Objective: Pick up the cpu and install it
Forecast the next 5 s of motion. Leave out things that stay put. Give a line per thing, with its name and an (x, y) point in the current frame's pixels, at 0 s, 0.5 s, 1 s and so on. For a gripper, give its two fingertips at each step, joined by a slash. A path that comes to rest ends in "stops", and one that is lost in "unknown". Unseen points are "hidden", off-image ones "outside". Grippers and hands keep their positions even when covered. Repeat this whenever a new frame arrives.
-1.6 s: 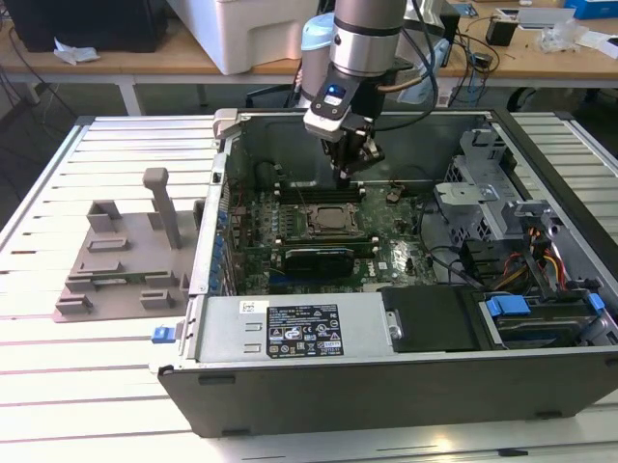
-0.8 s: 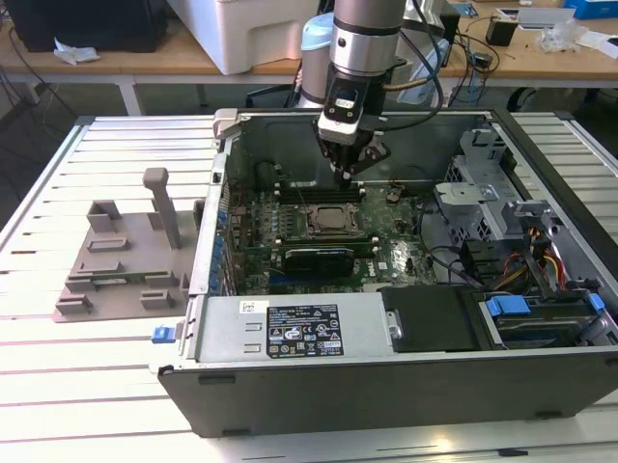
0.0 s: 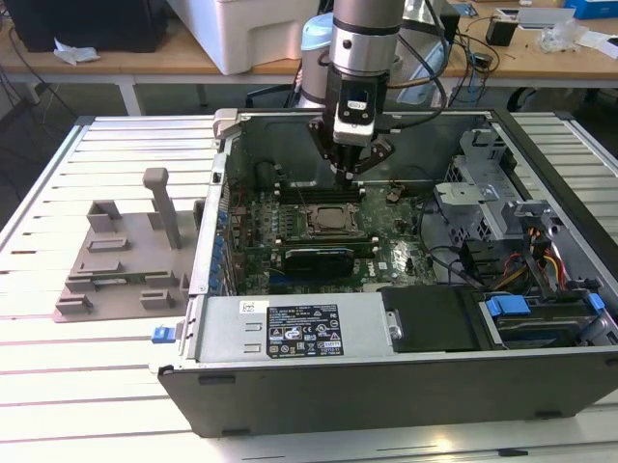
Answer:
gripper: (342, 188)/(341, 188) (343, 189)/(342, 188) (342, 185)/(342, 185) (343, 184)/(342, 184) (343, 185)/(342, 185) (343, 185)/(342, 185) (342, 181)/(342, 181) (342, 181)/(341, 181) (342, 181)/(341, 181) (331, 181)/(331, 181) (314, 181)/(314, 181)

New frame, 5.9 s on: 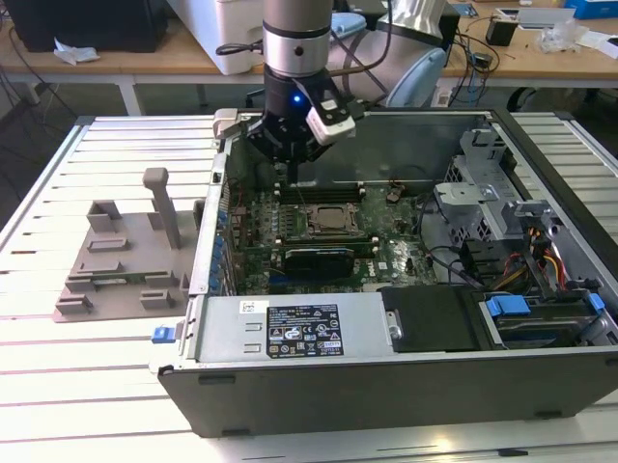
thin metal CPU socket hook lever: (301, 195) (301, 195) (302, 194) (306, 194) (321, 195) (327, 198) (328, 202) stops
gripper: (291, 180)/(291, 180) (283, 176)/(283, 176) (283, 177)/(282, 177) (294, 178)/(294, 178) (307, 185)/(307, 185) (320, 195)/(319, 195) (334, 198)/(334, 198) (339, 199)/(339, 199) (341, 201)/(340, 201) stops

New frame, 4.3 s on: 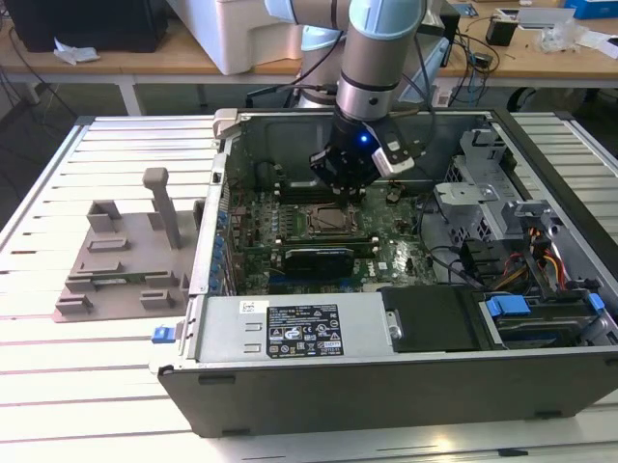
thin metal CPU socket hook lever: (329, 205) (329, 205) (329, 205) (329, 204) (329, 202) (327, 199) (326, 197) (324, 194) (321, 193) (319, 193) (326, 196)
gripper: (341, 203)/(341, 203) (341, 205)/(341, 205) (336, 204)/(335, 204) (326, 204)/(326, 204) (321, 201)/(321, 201) (320, 198)/(320, 198) (322, 197)/(321, 197) (322, 191)/(322, 191) (320, 189)/(320, 189) (313, 189)/(313, 189) (313, 190)/(312, 190)

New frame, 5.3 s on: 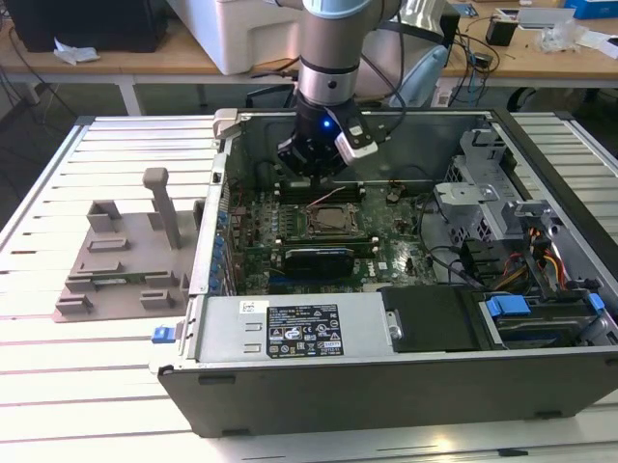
gripper: (313, 192)/(312, 192) (316, 193)/(316, 193) (318, 194)/(317, 194) (319, 194)/(319, 194) (324, 196)/(324, 196) (329, 198)/(329, 198) (333, 199)/(332, 199) stops

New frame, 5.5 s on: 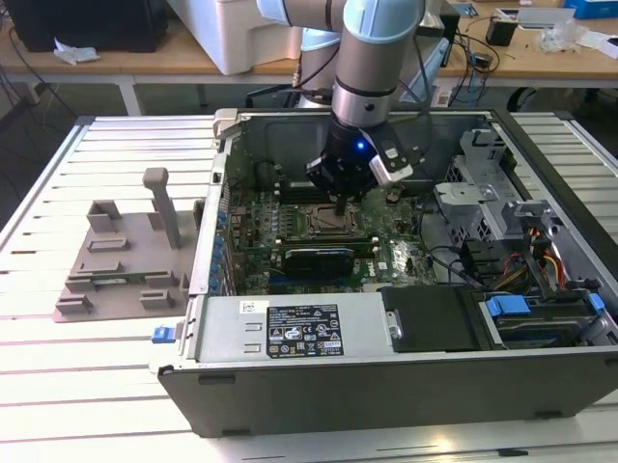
gripper: (338, 209)/(338, 209) (340, 217)/(339, 217) (341, 208)/(341, 208) (343, 197)/(342, 197) (343, 194)/(342, 194) (343, 194)/(342, 194) (343, 194)/(343, 194) (344, 203)/(343, 203) (343, 215)/(343, 215) (337, 221)/(337, 221) (326, 226)/(326, 226)

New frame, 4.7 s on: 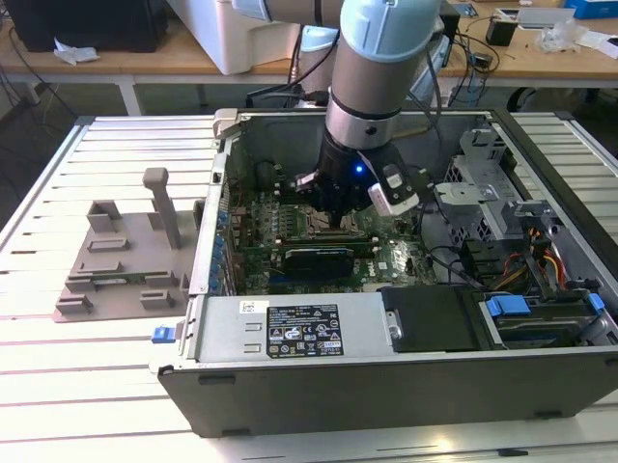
gripper: (333, 223)/(333, 223) (324, 228)/(324, 228) (317, 234)/(316, 234) (308, 236)/(308, 236) (303, 235)/(303, 235) (302, 233)/(302, 233) (302, 233)/(301, 233) (303, 229)/(303, 229) (311, 228)/(311, 228) (319, 228)/(319, 228) (327, 226)/(327, 226)

